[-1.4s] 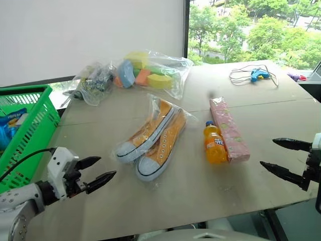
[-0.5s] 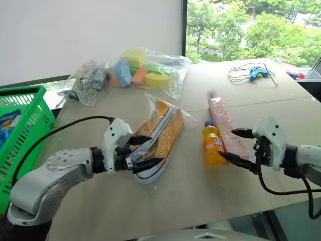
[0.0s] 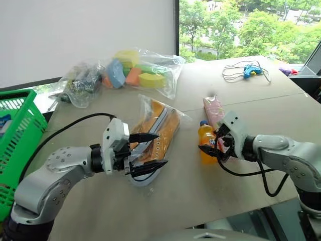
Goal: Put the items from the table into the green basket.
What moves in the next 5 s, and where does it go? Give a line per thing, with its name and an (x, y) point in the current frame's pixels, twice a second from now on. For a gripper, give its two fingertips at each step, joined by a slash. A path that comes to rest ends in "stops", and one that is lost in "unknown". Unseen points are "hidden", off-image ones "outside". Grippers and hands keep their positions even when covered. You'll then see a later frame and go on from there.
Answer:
orange soda bottle: (208, 143) (199, 143) (189, 142) (182, 142) (102, 113) (23, 85) hidden hidden hidden hidden hidden
long pink box: (222, 129) (221, 128) (220, 127) (218, 127) (220, 127) (222, 127) (232, 134) (224, 130) (200, 124) (184, 122) (184, 122)
left gripper: (159, 136)/(168, 161) (170, 133)/(178, 153) (182, 131)/(188, 145) (190, 128)/(196, 139) (109, 98)/(113, 110) (27, 68)/(30, 81) outside (176, 93)/(188, 107) (198, 99)/(206, 108) (197, 101)/(202, 108) (189, 105)/(198, 112)
right gripper: (213, 132)/(198, 146) (223, 133)/(209, 151) (232, 135)/(219, 155) (242, 142)/(230, 167) (220, 122)/(209, 150) (197, 103)/(188, 132) (187, 103)/(180, 135) (218, 112)/(207, 139) (242, 126)/(225, 149) (250, 135)/(231, 155) (250, 132)/(231, 154)

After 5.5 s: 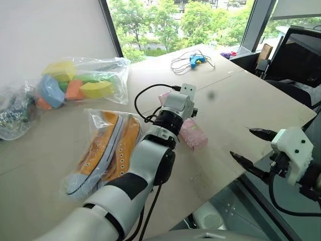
long pink box: (182, 120) (181, 122) (180, 123) (180, 124) (183, 120) (195, 119) (195, 120) (187, 120) stops
left gripper: (184, 107)/(194, 114) (180, 108)/(191, 113) (177, 108)/(187, 112) (176, 109)/(183, 114) (182, 101)/(185, 105) (193, 111)/(195, 114) (197, 120)/(200, 126) (193, 124)/(196, 128) (194, 120)/(198, 126) (196, 120)/(200, 126) (193, 123)/(199, 128)
right gripper: (249, 130)/(230, 152) (246, 130)/(228, 152) (243, 129)/(226, 152) (240, 128)/(223, 150) (238, 126)/(222, 149) (234, 126)/(218, 148) (235, 127)/(219, 149) (236, 127)/(220, 150) (234, 127)/(218, 149) (234, 127)/(219, 149) (234, 130)/(219, 152)

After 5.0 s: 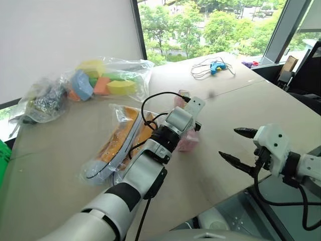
long pink box: (187, 122) (183, 122) (187, 122) (191, 122) (192, 122) (170, 94) (148, 66) (60, 48) hidden hidden hidden
left gripper: (193, 123)/(199, 128) (189, 115)/(191, 119) (184, 116)/(184, 121) (199, 112)/(200, 116) (196, 126)/(200, 132) (173, 101)/(176, 111) (151, 76)/(152, 90) (65, 63)/(71, 86) outside outside outside
right gripper: (234, 130)/(219, 152) (232, 126)/(217, 149) (228, 125)/(214, 148) (227, 124)/(214, 147) (228, 127)/(214, 149) (212, 109)/(198, 133) (197, 92)/(182, 118) (135, 68)/(123, 98) (80, 63)/(75, 107) (89, 48)/(77, 88) (141, 57)/(126, 87)

